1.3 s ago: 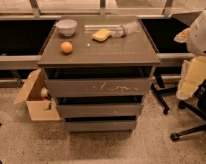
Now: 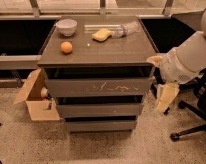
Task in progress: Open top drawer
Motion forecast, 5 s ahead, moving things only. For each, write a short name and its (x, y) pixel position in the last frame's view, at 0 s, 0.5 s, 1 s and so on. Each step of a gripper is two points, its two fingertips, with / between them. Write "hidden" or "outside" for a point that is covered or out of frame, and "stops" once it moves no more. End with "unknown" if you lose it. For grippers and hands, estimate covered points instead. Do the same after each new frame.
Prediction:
gray scratched drawer: (99, 80) (99, 80) (99, 80) (99, 80) (99, 80) (99, 80) (99, 80) (99, 80) (99, 80) (99, 83) (99, 87)
robot gripper: (147, 60)/(158, 111) (143, 65)/(154, 113) (136, 71)/(148, 114) (128, 76)/(139, 115) (126, 77)/(136, 114) (127, 74)/(136, 111) (127, 72)/(135, 108) (127, 71)/(134, 106) (126, 75)/(132, 104) (125, 80)/(127, 98) (125, 88)/(126, 97)

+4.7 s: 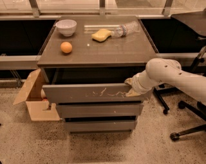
gray scratched drawer: (99, 84) (99, 88) (99, 88) (99, 88) (99, 88) (99, 88) (99, 88) (99, 90) (99, 95) (99, 100) (99, 101)
robot gripper: (125, 82)/(126, 95) (124, 89)/(125, 98) (124, 89)/(125, 98) (124, 87)/(126, 100) (122, 81)/(127, 104) (121, 78)/(132, 115) (119, 85)/(133, 122) (120, 92)/(127, 119) (121, 101)/(124, 112) (122, 109)/(124, 118) (122, 110)/(124, 119)

